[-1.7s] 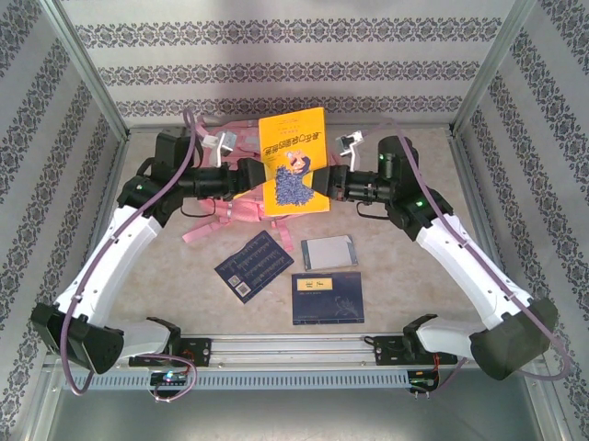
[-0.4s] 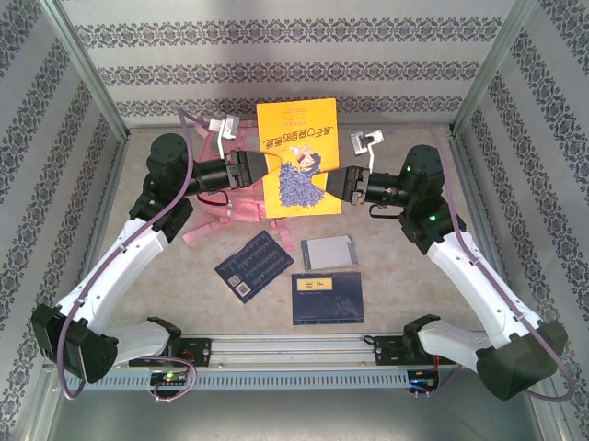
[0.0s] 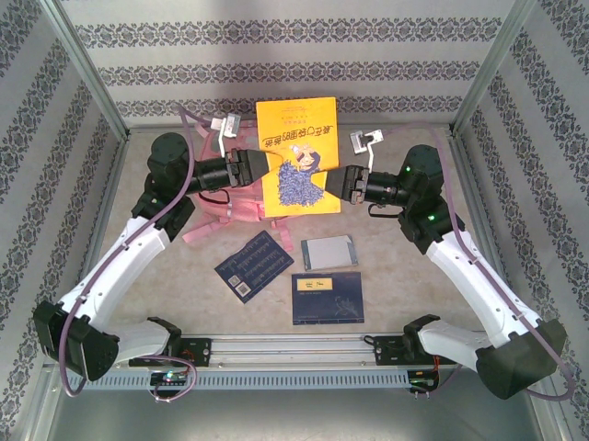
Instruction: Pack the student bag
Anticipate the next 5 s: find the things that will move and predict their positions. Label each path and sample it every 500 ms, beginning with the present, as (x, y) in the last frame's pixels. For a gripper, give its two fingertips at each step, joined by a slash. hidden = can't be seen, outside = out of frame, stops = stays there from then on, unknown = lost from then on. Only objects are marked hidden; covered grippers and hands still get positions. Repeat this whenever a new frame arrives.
yellow illustrated book: (298, 157) (286, 126) (287, 119) (307, 140) (373, 201) (385, 220) (382, 225) (376, 219) (365, 203) (353, 187) (331, 174)
pink backpack: (266, 173) (266, 173) (266, 173) (266, 173) (266, 173) (266, 173) (266, 173) (265, 172) (261, 169) (257, 167) (256, 166)
robot's left gripper: (281, 161)/(282, 160) (272, 137)/(273, 136) (273, 128)/(274, 127) (273, 138)/(283, 128) (292, 143)/(315, 139) (276, 149)/(299, 146) (296, 150)/(314, 143) (302, 160)/(310, 154) (301, 155)/(301, 155) (269, 124)/(269, 124) (263, 123)/(263, 123)
robot's right gripper: (312, 179)/(312, 179) (330, 162)/(336, 171) (310, 140)/(309, 151) (324, 148)/(325, 150) (381, 209)/(385, 212) (389, 224)/(392, 227) (387, 227)/(391, 230) (386, 228)/(390, 230) (386, 226)/(390, 228) (368, 195)/(371, 197) (341, 169)/(343, 172)

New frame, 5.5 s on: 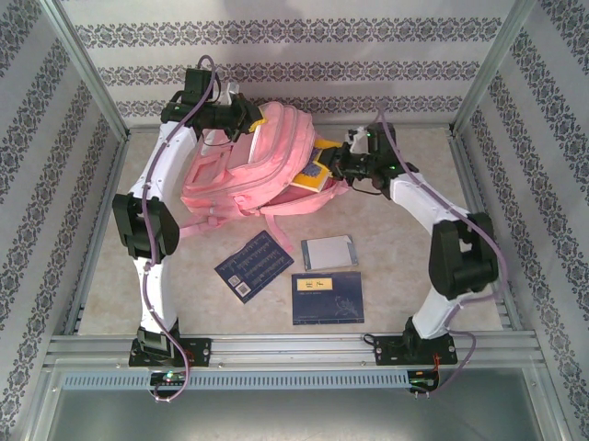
yellow illustrated book: (307, 163) (270, 172) (272, 171) (275, 173) (272, 175) hidden hidden hidden hidden hidden hidden
pink backpack: (256, 165) (252, 164) (250, 163) (249, 164) (248, 172) stops
small white and grey notebook: (329, 253) (329, 253) (329, 253) (329, 253) (329, 253) (329, 253) (327, 253) (322, 253) (316, 253) (308, 254) (306, 254)
navy book with white barcode: (254, 266) (254, 266) (254, 266) (254, 266) (254, 266) (254, 266) (254, 266) (253, 266) (249, 267) (242, 268) (239, 268)
robot's left gripper: (264, 120)/(264, 119) (265, 118)/(265, 118) (255, 115)/(255, 115) (249, 120)/(249, 120) (258, 132)/(261, 128) (265, 154)/(277, 147) (292, 241)/(305, 237) (295, 251)/(307, 247) (299, 250)/(310, 246) (300, 252)/(309, 249) (288, 246)/(300, 242)
robot's right gripper: (314, 161)/(316, 164) (269, 167)/(271, 170) (271, 154)/(283, 167) (303, 156)/(318, 164) (331, 216)/(348, 223) (342, 239)/(360, 248) (342, 244)/(358, 253) (339, 244)/(349, 251) (335, 247)/(341, 250) (327, 250)/(332, 254) (332, 257)/(336, 259)

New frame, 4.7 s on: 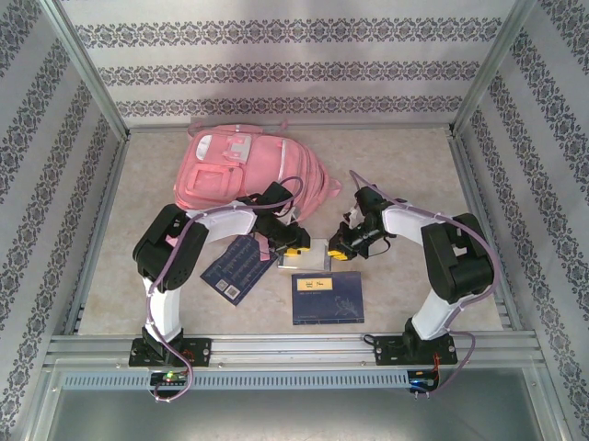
small white and grey notebook: (305, 255) (307, 254) (309, 254) (310, 253) (309, 251) (308, 240) (306, 227) (305, 214) (303, 208) (302, 202) (303, 193)
robot's left gripper: (300, 253)/(309, 250) (281, 246)/(293, 242) (282, 248)/(295, 244) (285, 249)/(296, 245) (285, 249)/(296, 246) (285, 249)/(295, 246) (272, 244)/(286, 238) (268, 219)/(280, 206) (279, 208)/(283, 199) (281, 196)/(282, 193) (277, 175)/(278, 173)
robot's right gripper: (328, 254)/(331, 256) (332, 257)/(337, 260) (331, 256)/(337, 261) (329, 255)/(336, 259) (328, 249)/(336, 254) (316, 245)/(320, 248) (321, 241)/(322, 242) (313, 207)/(315, 209) (311, 200)/(312, 201) (310, 192)/(318, 204) (322, 191)/(338, 215)

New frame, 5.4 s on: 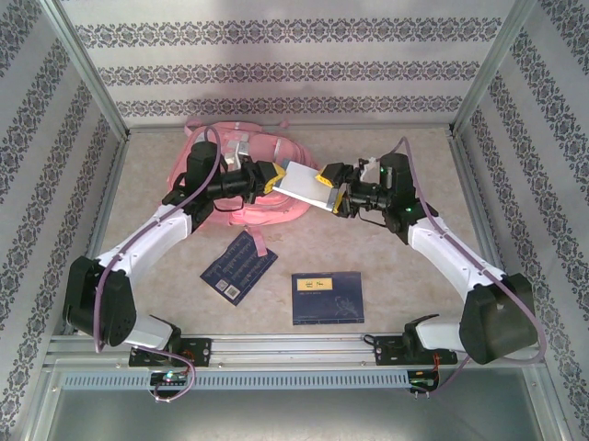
yellow illustrated book: hidden hidden hidden hidden hidden hidden (274, 174) (271, 172) (276, 171) (286, 171) (288, 171)
pink backpack: (245, 174) (245, 174) (245, 174) (245, 174) (245, 174) (245, 174) (251, 169) (246, 162) (250, 159) (260, 158) (263, 159)
small white and grey notebook: (306, 186) (306, 186) (315, 193) (331, 206) (342, 226) (343, 232) (348, 201) (319, 177) (290, 166) (272, 166) hidden
robot's left gripper: (283, 176)/(283, 174) (281, 178)/(282, 175) (283, 181)/(284, 178) (268, 169)/(280, 161) (275, 162)/(282, 158) (281, 163)/(281, 163) (263, 130)/(263, 129) (249, 118)/(249, 118) (250, 111)/(250, 111) (270, 104)/(270, 104) (262, 108)/(262, 108)
robot's right gripper: (316, 177)/(320, 196) (320, 179)/(321, 187) (325, 185)/(325, 188) (348, 201)/(350, 204) (357, 221)/(360, 224) (358, 226)/(360, 228) (361, 196)/(364, 198) (335, 164)/(337, 167) (304, 162)/(306, 164) (254, 163)/(261, 169) (260, 154)/(275, 167)

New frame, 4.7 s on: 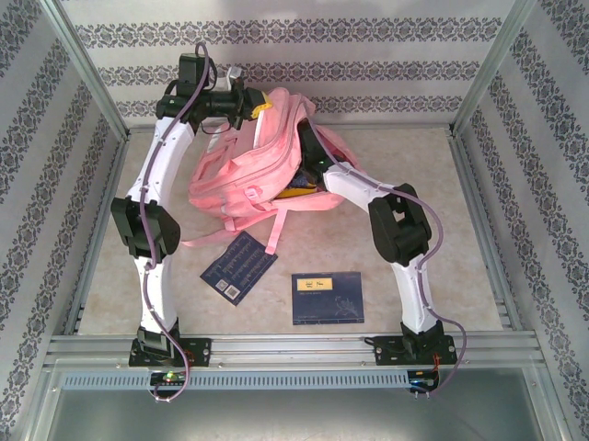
pink backpack: (267, 158) (260, 160) (258, 163) (261, 173) (264, 181) stops
navy book with yellow label: (328, 298) (328, 298) (328, 298) (328, 298) (328, 298) (324, 295) (320, 286) (319, 286) (319, 286) (326, 289) (330, 287)
robot's left gripper: (270, 104)/(270, 104) (257, 108)/(257, 108) (252, 114)/(252, 114) (267, 132)/(276, 122) (236, 174)/(249, 164) (253, 235)/(268, 229) (260, 262)/(276, 257) (292, 264)/(306, 261) (302, 267)/(309, 265) (313, 270)/(315, 269) (318, 269)/(318, 269)
robot's right gripper: (250, 161)/(263, 172) (273, 145)/(289, 158) (309, 156)/(328, 170) (344, 209)/(367, 219) (325, 298)/(347, 296) (332, 297)/(353, 300) (315, 238)/(338, 241) (342, 278)/(359, 290) (341, 290)/(356, 305) (339, 284)/(351, 300) (339, 282)/(350, 299)

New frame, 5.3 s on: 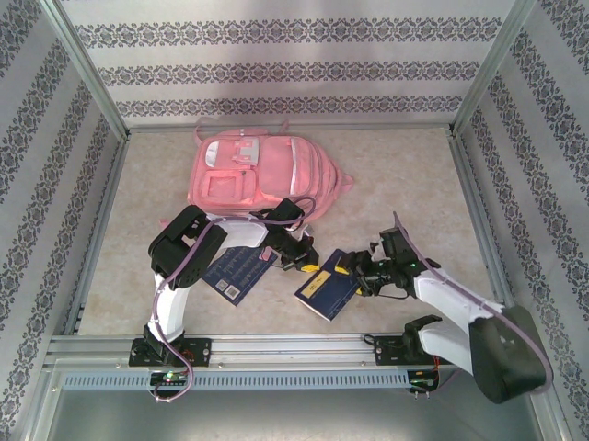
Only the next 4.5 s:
navy book with yellow label: (332, 285) (333, 280) (341, 238) (353, 187) (340, 157) (331, 154) (295, 168) (290, 197) (295, 201) (297, 202)
robot's left gripper: (318, 269)/(318, 269) (319, 269)/(319, 269) (293, 237)/(306, 226) (300, 194)/(306, 171) (309, 178)/(311, 156) (313, 149)/(313, 147) (272, 159)/(273, 158) (276, 189)/(277, 189) (281, 189)/(281, 189) (283, 191)/(283, 190)
robot's right gripper: (336, 269)/(346, 283) (340, 266)/(344, 272) (349, 225)/(351, 227) (363, 175)/(364, 178) (350, 149)/(350, 152) (343, 144)/(344, 148) (372, 147)/(384, 161) (336, 178)/(345, 184) (323, 196)/(327, 202) (325, 197)/(325, 199)

